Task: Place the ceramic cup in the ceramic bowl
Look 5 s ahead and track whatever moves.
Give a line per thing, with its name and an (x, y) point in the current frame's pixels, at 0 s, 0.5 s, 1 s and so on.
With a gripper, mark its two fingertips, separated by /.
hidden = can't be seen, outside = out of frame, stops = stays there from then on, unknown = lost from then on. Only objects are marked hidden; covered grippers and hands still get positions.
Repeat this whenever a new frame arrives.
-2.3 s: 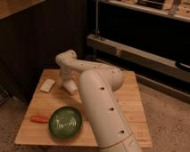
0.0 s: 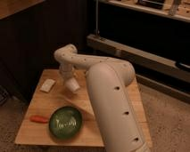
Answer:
white ceramic cup: (72, 85) (74, 85) (74, 85) (75, 86) (75, 89) (72, 94) (70, 98) (70, 101) (71, 104) (72, 107) (72, 109)
robot's right gripper: (67, 83)/(66, 83) (68, 83)/(67, 83) (68, 82)/(67, 83) (67, 83)/(66, 83) (69, 85)/(68, 86) (65, 90)/(64, 91) (63, 94)/(62, 95) (60, 98)/(60, 99) (60, 102)/(60, 103) (63, 105)/(61, 106) (67, 102)/(58, 112)

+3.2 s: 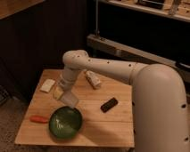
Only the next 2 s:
white ceramic cup: (69, 99) (70, 102) (71, 105) (72, 108) (72, 110)
robot's right gripper: (61, 96)/(60, 97) (61, 99)/(60, 100) (63, 104)/(62, 105) (65, 104)/(60, 109) (68, 101)/(56, 114)

